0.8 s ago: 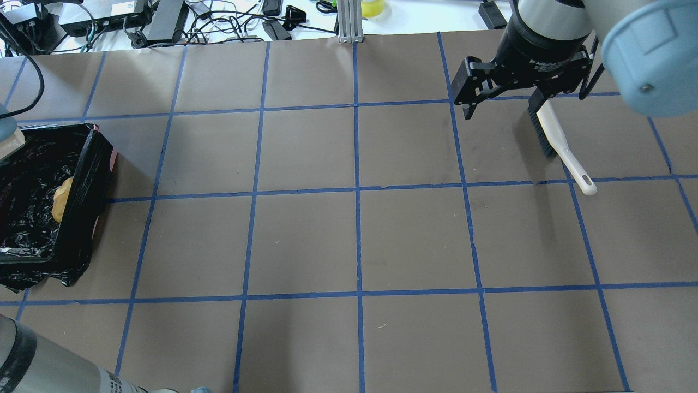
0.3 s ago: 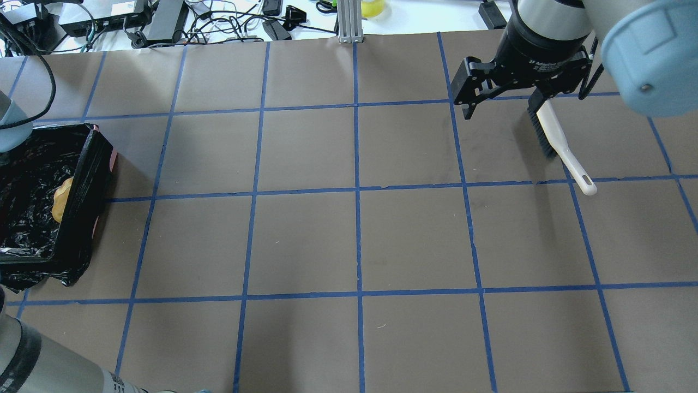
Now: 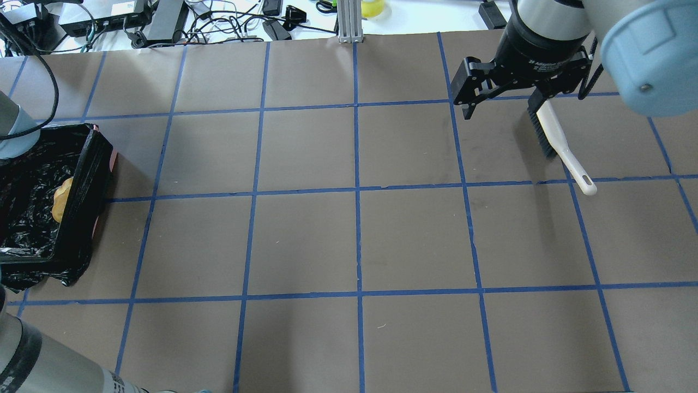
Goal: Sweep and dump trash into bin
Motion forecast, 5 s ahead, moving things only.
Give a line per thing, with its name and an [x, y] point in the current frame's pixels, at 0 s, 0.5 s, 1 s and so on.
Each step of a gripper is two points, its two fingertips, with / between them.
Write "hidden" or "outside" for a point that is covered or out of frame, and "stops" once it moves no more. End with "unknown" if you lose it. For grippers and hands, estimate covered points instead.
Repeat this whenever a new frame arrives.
beige dustpan: hidden hidden hidden hidden hidden hidden hidden [35, 107] [76, 113] [134, 120] [183, 124]
robot's left gripper: outside outside outside outside outside outside outside outside outside [70, 87]/[79, 73] [130, 120]/[134, 106]

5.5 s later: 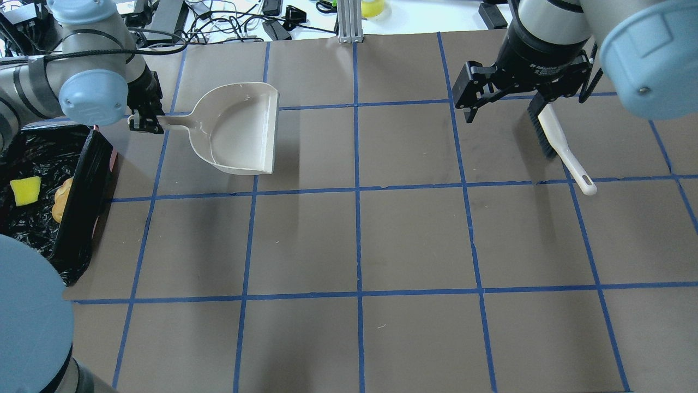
beige dustpan: [230, 128] [240, 130] [246, 130] stops
robot's left gripper: [165, 136]/[167, 124] [182, 141]/[184, 129] [183, 138]/[184, 127] [184, 139]/[185, 128] [182, 142]/[184, 120] [178, 129]/[182, 101] [160, 101]/[183, 65] [169, 97]/[209, 71] [185, 116]/[231, 100] [169, 134]/[222, 129] [154, 148]/[211, 150]

